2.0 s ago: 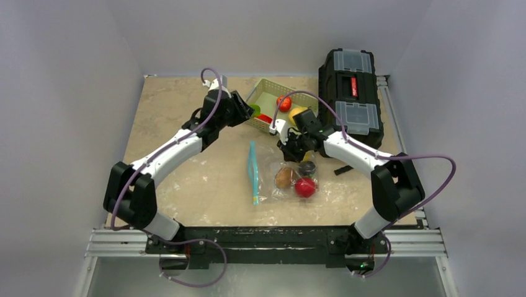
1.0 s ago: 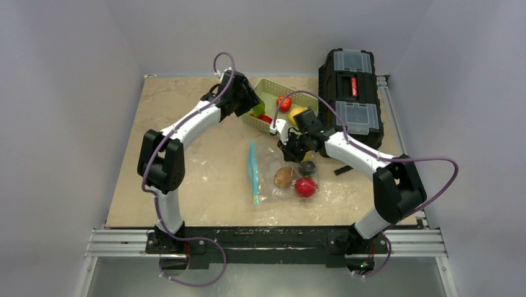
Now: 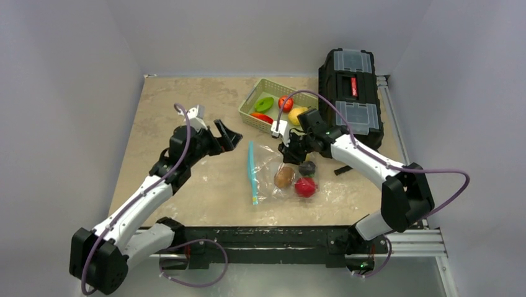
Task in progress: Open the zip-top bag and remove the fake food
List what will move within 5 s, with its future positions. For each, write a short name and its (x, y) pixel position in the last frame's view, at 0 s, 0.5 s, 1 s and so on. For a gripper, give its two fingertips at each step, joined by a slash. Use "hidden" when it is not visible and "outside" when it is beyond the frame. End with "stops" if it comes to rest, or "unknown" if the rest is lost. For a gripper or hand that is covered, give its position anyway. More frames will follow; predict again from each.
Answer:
clear zip-top bag with blue seal: (282, 173) (282, 173) (282, 173) (281, 172) (282, 171) (284, 170) (287, 170) (290, 172) (293, 173) (292, 176) (288, 177)
robot's left gripper: (223, 139)/(241, 136) (221, 165)/(237, 165) (229, 182)/(244, 186) (233, 178)/(239, 180) (244, 174)/(247, 175) (255, 171)/(257, 173) (269, 174)/(273, 180) (271, 171)/(277, 182) (275, 175)/(280, 188) (274, 171)/(282, 193) (269, 174)/(280, 193)
robot's right gripper: (284, 161)/(284, 158) (284, 166)/(284, 161) (291, 188)/(288, 177) (291, 184)/(289, 174) (290, 180)/(289, 172) (291, 179)/(289, 172) (290, 177)/(289, 170) (291, 178)/(290, 164) (297, 176)/(296, 168) (293, 179)/(293, 177) (286, 182)/(286, 181)

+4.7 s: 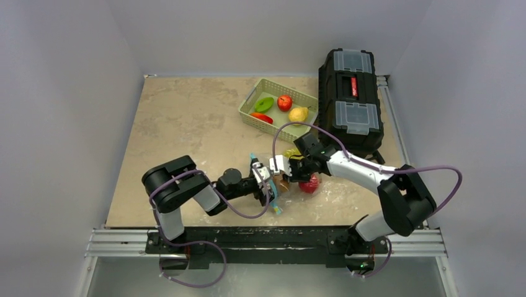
clear zip-top bag with blue seal: (290, 176) (287, 178) (287, 177) (285, 176) (283, 177) (280, 178) (277, 180) (274, 181) stops
brown fake potato: (281, 183) (275, 181) (271, 181) (265, 181) (260, 180) (252, 182) (243, 185) (237, 185) (243, 161) (255, 125) (263, 109)
red fake pomegranate: (308, 183) (302, 186) (301, 188) stops
yellow fake starfruit: (294, 155) (293, 157) (290, 158) hidden hidden hidden hidden hidden (280, 159) stops
robot's left gripper: (273, 172)/(282, 193) (266, 173)/(279, 191) (263, 176)/(278, 187) (260, 177)/(275, 184) (256, 175)/(268, 180) (251, 175)/(262, 182) (239, 185)/(250, 191) (230, 186)/(242, 191) (240, 160)/(251, 164) (253, 122)/(263, 119) (262, 110)/(270, 102)
robot's right gripper: (290, 181)/(290, 179) (282, 182)/(282, 182) (280, 184)/(280, 184) (276, 184)/(276, 184) (276, 182)/(276, 182) (277, 179)/(277, 179) (277, 177)/(277, 177) (278, 176)/(278, 176) (283, 174)/(283, 174) stops

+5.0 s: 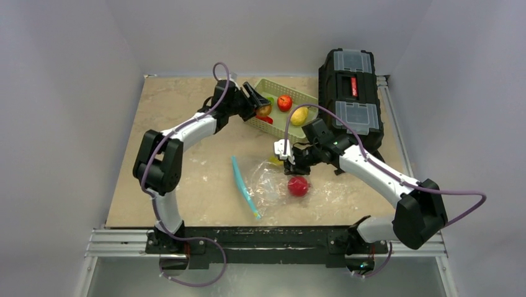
brown fake potato: (263, 109) (269, 108) (276, 117) (281, 122) stops
red fake pomegranate: (298, 186) (298, 186) (298, 186) (298, 186) (298, 186) (297, 186) (295, 186) (288, 188) (281, 189) (278, 191) (274, 191)
robot's left gripper: (262, 110)/(270, 102) (262, 107)/(274, 95) (252, 106)/(268, 98) (223, 128)/(243, 127) (210, 157)/(229, 157) (214, 178)/(228, 178) (225, 188)/(231, 188) (235, 192)/(241, 193) (242, 189)/(246, 190) (250, 190)/(256, 192) (258, 194)/(266, 197)
robot's right gripper: (285, 174)/(285, 173) (285, 174)/(285, 173) (285, 173)/(285, 172) (286, 173)/(286, 170) (287, 176)/(286, 169) (301, 186)/(297, 170) (305, 190)/(302, 177) (301, 187)/(300, 186) (295, 191)/(294, 188) (292, 193)/(290, 185) (284, 188)/(284, 188)

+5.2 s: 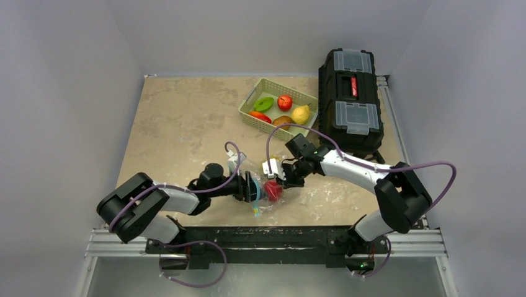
clear zip-top bag with blue seal: (268, 185) (266, 185) (268, 184) (263, 182) (258, 181) stops
red fake pomegranate: (273, 190) (272, 193) (272, 195) (265, 193) (257, 190) (252, 190) (252, 195) (251, 198) (251, 197) (251, 196) (247, 193)
yellow fake starfruit: (273, 166) (272, 167) (270, 167) (265, 165) (259, 164) stops
robot's left gripper: (260, 192)/(268, 196) (266, 194)/(274, 196) (268, 192)/(279, 195) (264, 191)/(275, 194) (255, 185)/(266, 190) (247, 183)/(258, 188) (248, 193)/(258, 197) (250, 194)/(260, 198) (247, 195)/(260, 201) (248, 198)/(255, 201) (242, 193)/(252, 198)
robot's right gripper: (283, 188)/(283, 188) (281, 190)/(281, 190) (280, 192)/(280, 192) (277, 192)/(277, 192) (277, 182)/(277, 182) (278, 173)/(278, 173) (283, 173)/(283, 173) stops

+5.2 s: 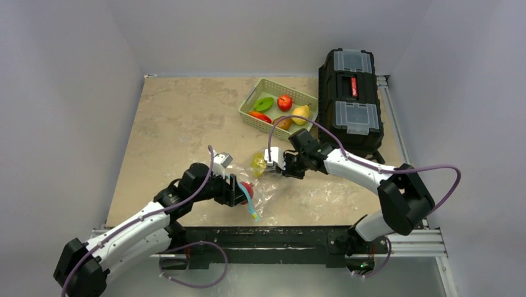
red fake pomegranate: (244, 192) (236, 194) (235, 180) (239, 158) (247, 135) (260, 114) (270, 105) (275, 111) stops
dark purple fake fruit: (272, 168) (277, 163) (281, 161) stops
robot's left gripper: (238, 192)/(248, 196) (231, 195)/(241, 200) (226, 183)/(237, 188) (231, 161)/(244, 165) (239, 136)/(251, 138) (255, 114)/(267, 115) (263, 106)/(278, 103) (248, 107)/(267, 106) (222, 144)/(241, 147) (220, 171)/(236, 174) (226, 190)/(231, 190)
robot's right gripper: (285, 176)/(285, 176) (289, 170)/(289, 170) (293, 167)/(293, 167) (295, 167)/(295, 167) (295, 167)/(295, 167) (295, 167)/(295, 167) (295, 167)/(295, 167) (294, 168)/(294, 168) (293, 171)/(293, 171) stops

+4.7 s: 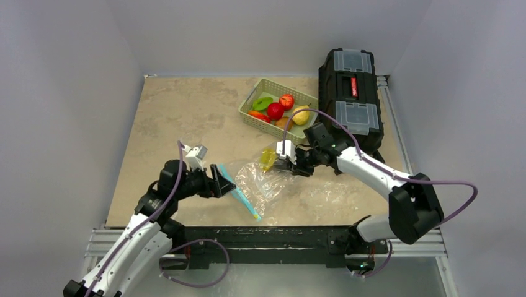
clear zip-top bag with blue seal: (257, 180) (257, 180) (261, 179) (269, 177) (272, 176) (268, 179) (267, 180) (269, 180) (268, 180) (265, 181) (263, 181)
yellow fake starfruit: (268, 159) (268, 159) (270, 159) (275, 157) (275, 158) (269, 165) (268, 167) (267, 167) (264, 167) (260, 168) (259, 169)
dark purple fake fruit: (282, 164) (282, 164) (284, 163) (290, 161) (292, 163) (291, 175) (292, 180) (292, 180) (291, 180) (289, 183) (287, 185)
robot's left gripper: (222, 184)/(235, 186) (229, 192)/(230, 192) (236, 187)/(237, 187) (241, 176)/(248, 175) (249, 176)/(253, 176) (252, 173)/(258, 173) (251, 172)/(259, 172) (254, 174)/(261, 175) (256, 174)/(263, 175) (251, 173)/(260, 172) (253, 173)/(258, 172)
robot's right gripper: (292, 174)/(292, 170) (291, 175)/(291, 171) (289, 176)/(289, 168) (281, 158)/(282, 150) (280, 159)/(282, 151) (274, 178)/(274, 175) (278, 174)/(276, 161) (277, 172)/(274, 159) (274, 173)/(272, 168) (272, 175)/(271, 172) (271, 176)/(271, 175)

